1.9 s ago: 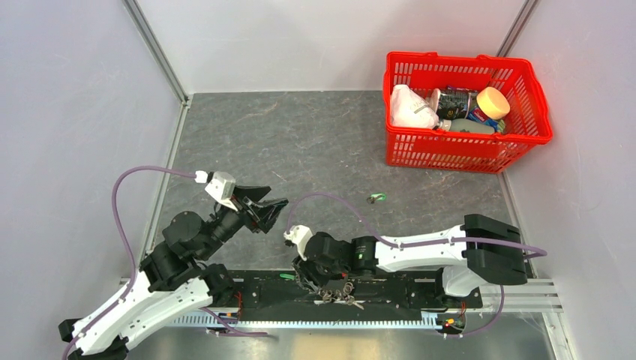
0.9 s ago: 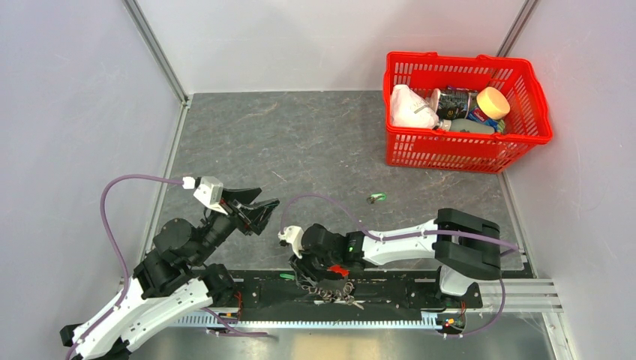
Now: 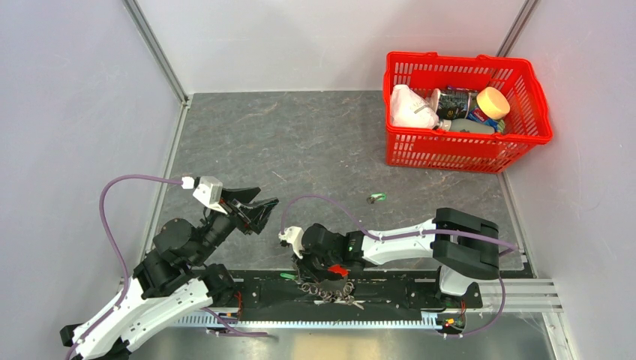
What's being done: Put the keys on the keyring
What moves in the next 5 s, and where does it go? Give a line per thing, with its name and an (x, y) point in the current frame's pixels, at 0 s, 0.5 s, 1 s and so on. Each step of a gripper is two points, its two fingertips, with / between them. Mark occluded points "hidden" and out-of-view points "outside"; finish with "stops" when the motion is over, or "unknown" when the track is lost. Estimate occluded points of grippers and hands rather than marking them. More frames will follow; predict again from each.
metal keyring holder with red handle: (325, 282) (325, 282) (325, 284) (324, 284) (324, 283) (324, 283) (324, 282) (324, 282) (323, 282) (315, 281) (312, 275)
robot's left gripper: (261, 188)/(278, 197) (260, 188)/(277, 197) (260, 187)/(277, 197) (259, 187)/(276, 197) (259, 189)/(277, 200) (278, 216)/(292, 223) (298, 240)/(312, 244) (298, 245)/(312, 248) (299, 247)/(313, 250) (299, 249)/(313, 252) (304, 243)/(317, 247)
robot's right gripper: (301, 280)/(301, 280) (302, 281)/(302, 281) (302, 284)/(302, 284) (302, 282)/(302, 282) (309, 277)/(311, 274) (338, 262)/(345, 251) (350, 284)/(363, 278) (337, 281)/(351, 277) (335, 280)/(346, 276) (331, 276)/(333, 276) (326, 265)/(326, 265)

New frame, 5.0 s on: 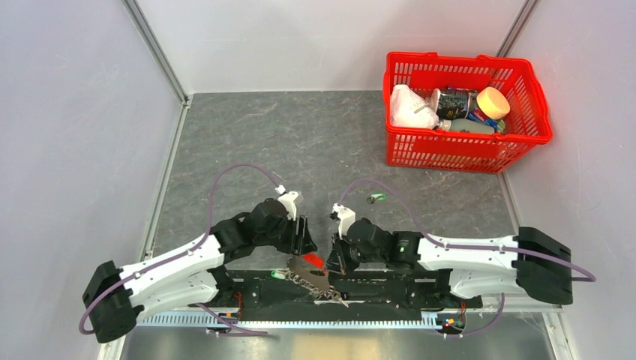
metal keyring holder with red handle: (312, 275) (315, 275) (320, 274) (322, 271) (323, 261) (326, 236) (329, 210) (325, 197) (321, 192) stops
robot's left gripper: (303, 244)/(316, 248) (313, 232)/(322, 242) (322, 241)/(322, 257) (323, 256)/(319, 271) (321, 257)/(321, 257) (323, 232)/(323, 232) (327, 204)/(327, 204) (324, 190)/(324, 190) (319, 182)/(319, 182) stops
robot's right gripper: (325, 266)/(325, 266) (332, 262)/(332, 262) (338, 263)/(338, 263) (342, 259)/(342, 259) (340, 252)/(340, 252) (360, 231)/(366, 212) (362, 219)/(373, 203) (365, 209)/(372, 200) (347, 204)/(353, 196) (338, 198)/(343, 193) (339, 193)/(343, 189)

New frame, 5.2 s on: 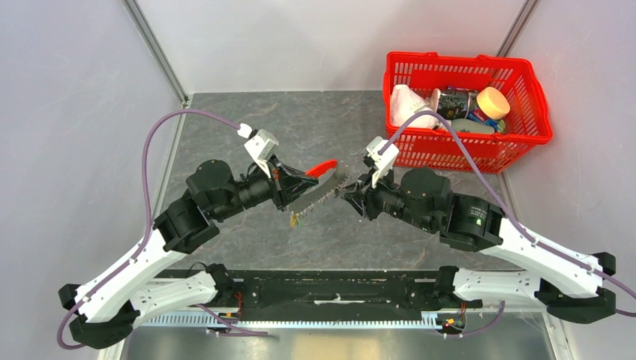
robot's right gripper: (341, 192)/(345, 187) (339, 191)/(343, 187) (337, 190)/(342, 185) (336, 188)/(339, 185) (335, 186)/(335, 186) (335, 188)/(335, 188) (340, 192)/(340, 192) (346, 194)/(346, 194) (348, 197)/(348, 197) (345, 202)/(345, 202) (345, 202)/(345, 202)

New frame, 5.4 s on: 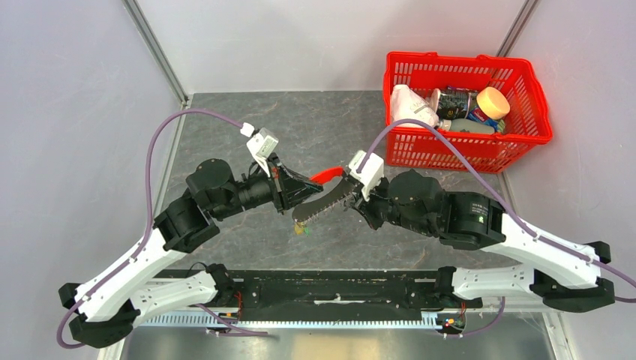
metal keyring holder with red handle: (325, 196) (319, 203) (316, 219) (315, 256) (327, 278) (331, 253) (325, 245) (320, 245) (315, 244) (312, 221) (319, 217)
robot's left gripper: (322, 186)/(322, 186) (318, 194)/(318, 194) (316, 212)/(316, 213) (327, 220)/(328, 222) (340, 218)/(341, 220) (331, 221)/(332, 223) (318, 235)/(320, 238) (322, 240)/(323, 243) (324, 246)/(325, 248) (321, 239)/(323, 241) (324, 231)/(327, 232)
robot's right gripper: (347, 202)/(347, 202) (344, 206)/(344, 206) (342, 229)/(342, 229) (344, 261)/(344, 261) (347, 263)/(347, 263) (338, 248)/(338, 248) (333, 240)/(333, 240) (329, 242)/(329, 242) (328, 238)/(328, 238) (331, 211)/(331, 211) (333, 215)/(333, 215)

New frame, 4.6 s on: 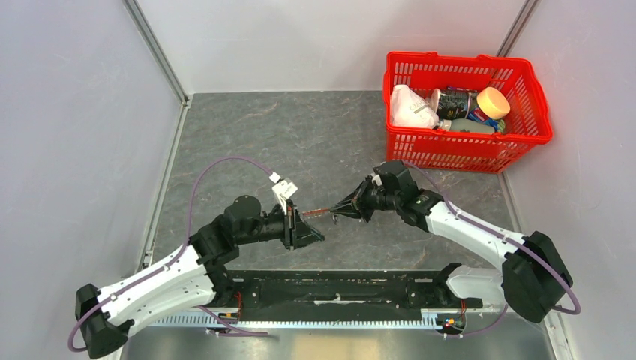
metal keyring holder with red handle: (311, 215) (322, 218) (325, 218) (327, 218) (330, 218) (331, 218) (332, 217) (332, 215) (331, 215) (327, 214) (325, 213)
robot's left gripper: (321, 234)/(324, 236) (325, 229)/(328, 231) (324, 229)/(327, 230) (323, 226)/(326, 228) (321, 240)/(326, 241) (330, 242)/(338, 241) (336, 235)/(343, 233) (334, 230)/(339, 228) (322, 220)/(327, 218) (307, 214)/(312, 212) (298, 216)/(303, 215)
robot's right gripper: (331, 210)/(331, 210) (337, 225)/(337, 225) (334, 207)/(342, 215) (353, 220)/(367, 215) (350, 221)/(364, 213) (356, 221)/(370, 213) (359, 223)/(373, 215) (359, 224)/(373, 216) (358, 224)/(373, 216) (341, 226)/(354, 223) (332, 229)/(346, 228)

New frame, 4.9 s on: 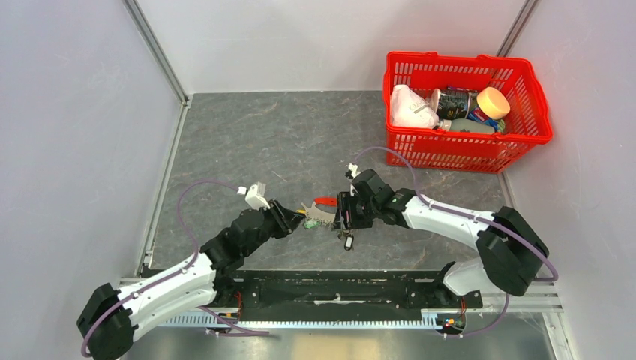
robot's left gripper: (299, 216)/(304, 214) (296, 217)/(301, 216) (295, 218)/(300, 216) (295, 219)/(300, 217) (294, 219)/(299, 217) (293, 219)/(298, 217) (292, 219)/(297, 217) (305, 232)/(311, 230) (313, 232)/(320, 231) (319, 230)/(325, 228) (317, 220)/(322, 218)
robot's right gripper: (333, 229)/(346, 228) (331, 228)/(342, 228) (331, 224)/(339, 225) (332, 222)/(339, 223) (331, 222)/(338, 223) (326, 222)/(333, 223) (323, 217)/(331, 218) (340, 209)/(352, 208) (341, 207)/(355, 206) (335, 204)/(348, 203) (338, 209)/(350, 209)

